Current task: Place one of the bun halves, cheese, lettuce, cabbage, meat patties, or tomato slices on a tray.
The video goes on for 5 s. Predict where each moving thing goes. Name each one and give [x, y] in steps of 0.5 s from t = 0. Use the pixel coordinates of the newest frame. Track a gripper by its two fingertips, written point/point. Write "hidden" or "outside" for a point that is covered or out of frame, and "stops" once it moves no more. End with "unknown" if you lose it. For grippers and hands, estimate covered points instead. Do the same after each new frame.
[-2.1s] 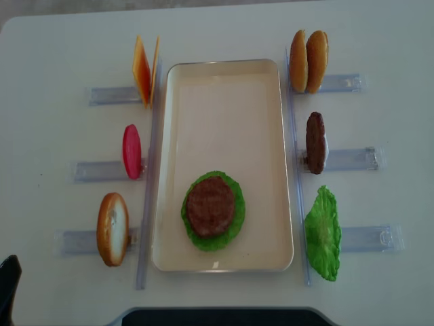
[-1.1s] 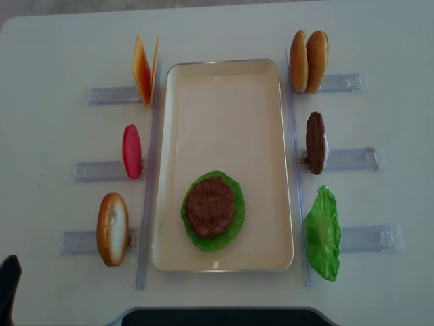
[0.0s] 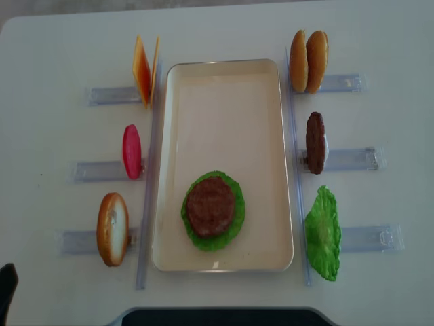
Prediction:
black gripper: [12, 264]/[0, 262] [18, 218]/[0, 227] [26, 132]/[0, 145] [45, 80]/[11, 92] [74, 63]/[40, 76] [106, 50]/[73, 64] [139, 38]/[106, 52] [163, 33]/[132, 47] [180, 35]/[150, 47] [178, 35]/[149, 46] [177, 40]/[148, 50]

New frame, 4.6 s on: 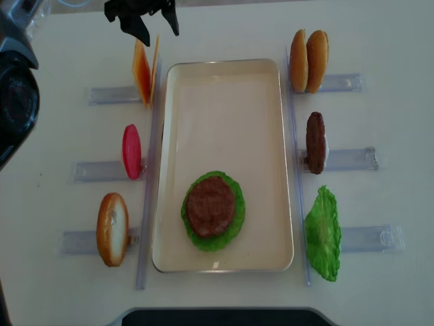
black gripper: [178, 35]/[149, 46] [177, 41]/[148, 51] [176, 46]/[147, 55] [175, 51]/[147, 58] [175, 54]/[147, 61] [175, 57]/[147, 64] [174, 59]/[147, 67] [172, 61]/[148, 67] [169, 63]/[148, 67] [169, 66]/[148, 69] [162, 67]/[152, 69]

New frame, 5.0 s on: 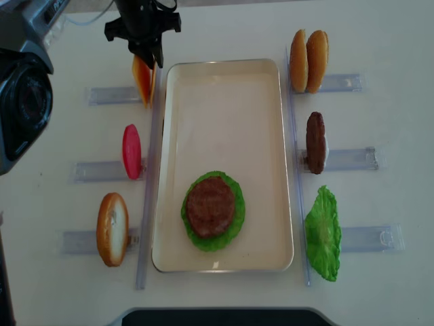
orange cheese slice: [154, 72] [150, 67] [141, 22] [112, 31] [87, 107] [84, 176] [132, 186] [166, 182] [187, 186] [196, 188] [197, 181]
black gripper: [161, 67]/[153, 69] [156, 60]/[149, 59] [143, 11]/[138, 10] [112, 19]/[106, 18] [85, 97]/[79, 97] [82, 167]/[76, 168] [129, 177]/[125, 179] [160, 174]/[156, 178] [180, 177]/[176, 181] [189, 180]/[185, 184] [190, 174]/[187, 178]

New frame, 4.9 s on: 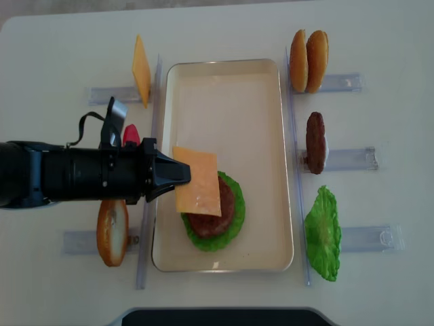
orange cheese slice: [197, 181] [199, 183] [203, 192] [206, 182] [211, 193] [211, 194] [212, 198] [212, 202] stops
black gripper: [190, 174]/[186, 178] [192, 176]/[188, 180] [197, 184]/[193, 188] [200, 174]/[196, 178] [204, 185]/[200, 189] [205, 186]/[201, 190] [206, 189]/[198, 195] [206, 193]/[194, 204] [204, 194]/[189, 208] [194, 188]/[184, 202] [179, 157]/[170, 171]

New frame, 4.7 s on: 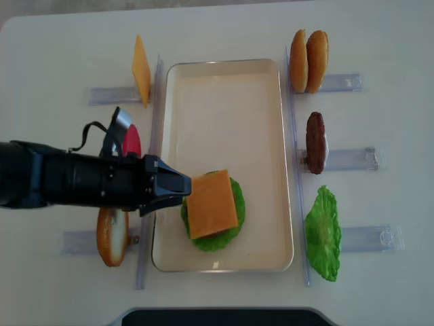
black gripper: [191, 185]/[182, 200] [172, 141]/[163, 155] [154, 96]/[144, 110] [115, 62]/[100, 72] [78, 74]/[56, 77] [66, 81]/[44, 83] [51, 81]/[30, 85] [22, 55]/[9, 61] outside outside outside

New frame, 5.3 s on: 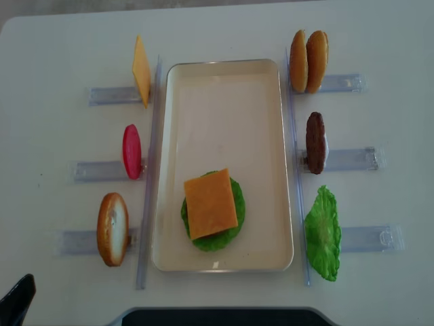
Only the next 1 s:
black gripper: [31, 274]/[0, 277] [34, 268]/[0, 270] [35, 266]/[0, 267]

